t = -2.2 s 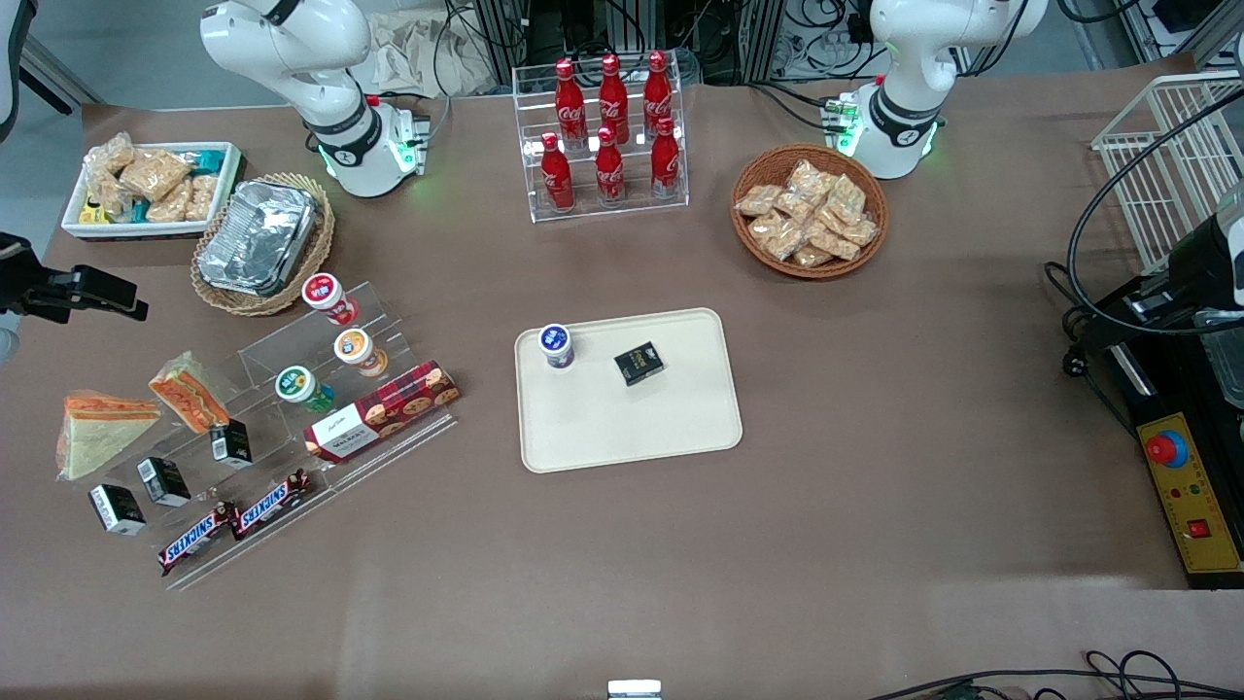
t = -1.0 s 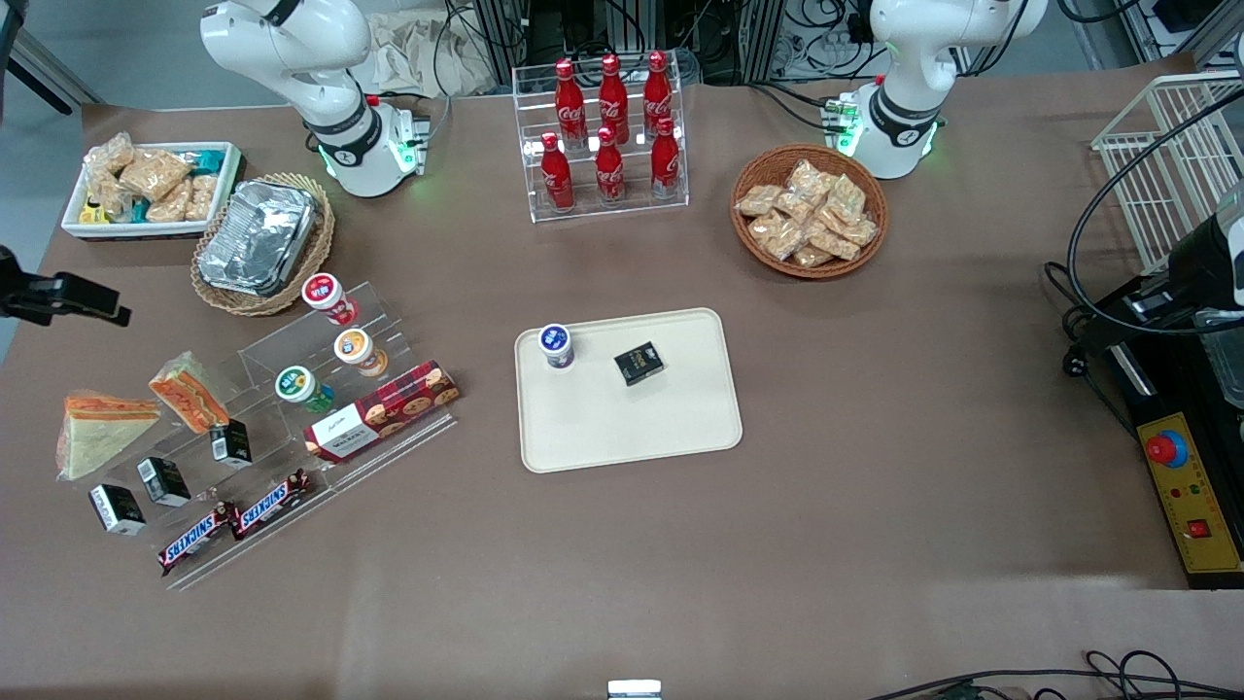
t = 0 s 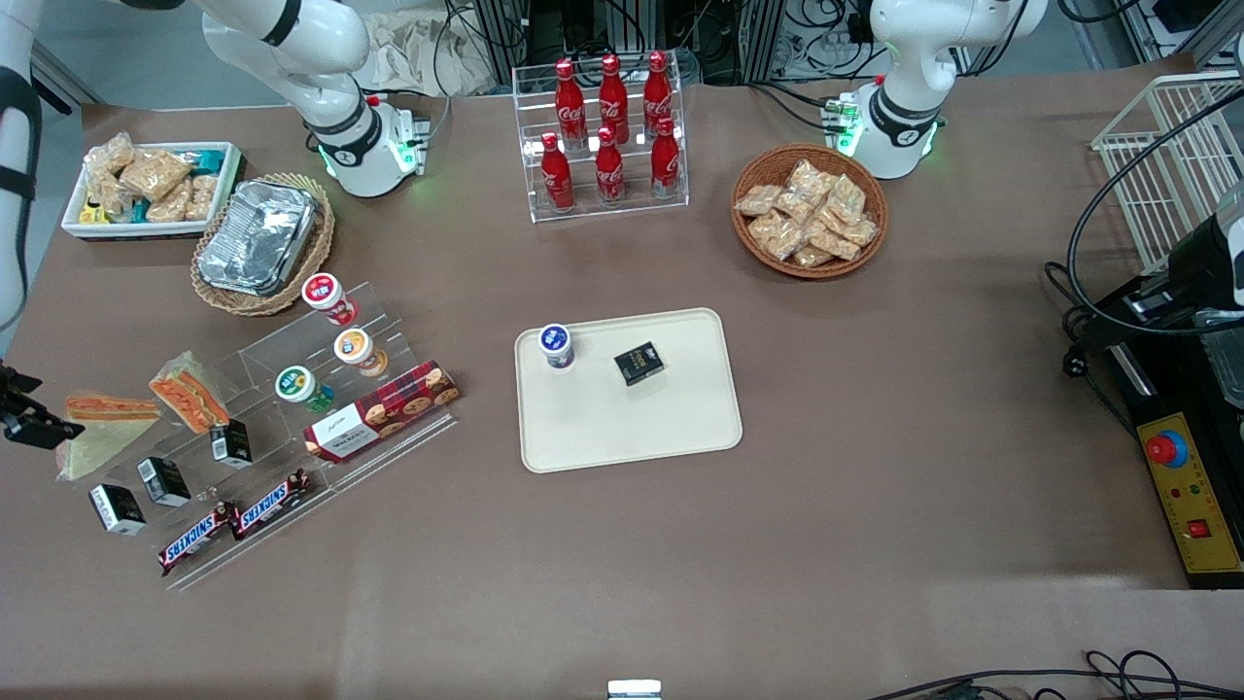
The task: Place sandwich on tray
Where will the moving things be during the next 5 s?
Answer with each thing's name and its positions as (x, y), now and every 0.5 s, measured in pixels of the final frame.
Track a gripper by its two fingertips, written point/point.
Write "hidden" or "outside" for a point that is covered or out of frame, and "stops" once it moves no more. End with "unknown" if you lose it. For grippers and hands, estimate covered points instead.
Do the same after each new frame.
wrapped triangular sandwich: (101, 430) (101, 430) (101, 430) (101, 430) (101, 432) (100, 435) (99, 437) (171, 429) (250, 420) (335, 410) (466, 406)
black two-finger gripper: (74, 437)/(82, 426) (90, 452)/(53, 404) (96, 445)/(61, 399) (106, 442)/(72, 402) (105, 439)/(80, 408) (102, 436)/(86, 415) (99, 434)/(93, 421) (169, 421)/(167, 406) (246, 406)/(248, 388) (329, 391)/(334, 370) (461, 388)/(461, 373)

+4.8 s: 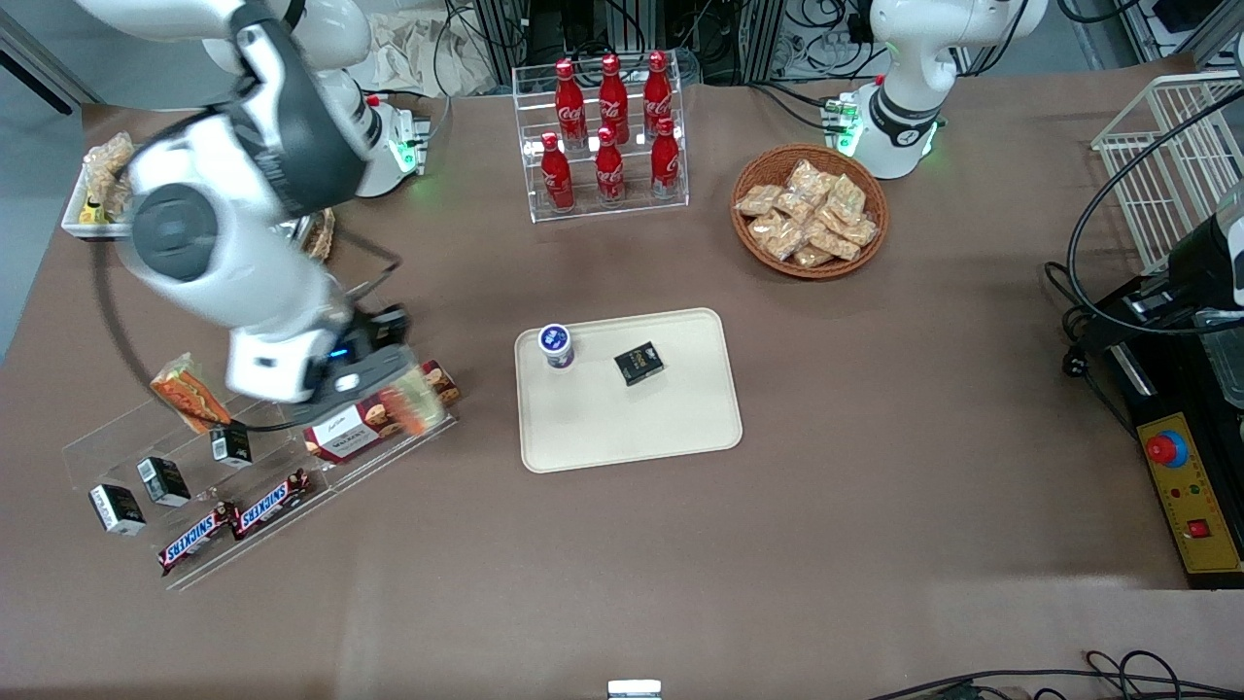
wrapped triangular sandwich: (412, 399) (522, 414) (600, 425) (625, 434) (624, 436) (618, 436) (612, 437) stops
black two-finger gripper: (406, 379)/(404, 362) (518, 398)/(522, 384) (589, 416)/(594, 402) (613, 435)/(617, 422) (614, 437)/(618, 424) (608, 441)/(616, 423) (600, 445)/(614, 421) (588, 431)/(600, 405) (576, 418)/(587, 390) (495, 410)/(493, 368) (353, 403)/(354, 372)

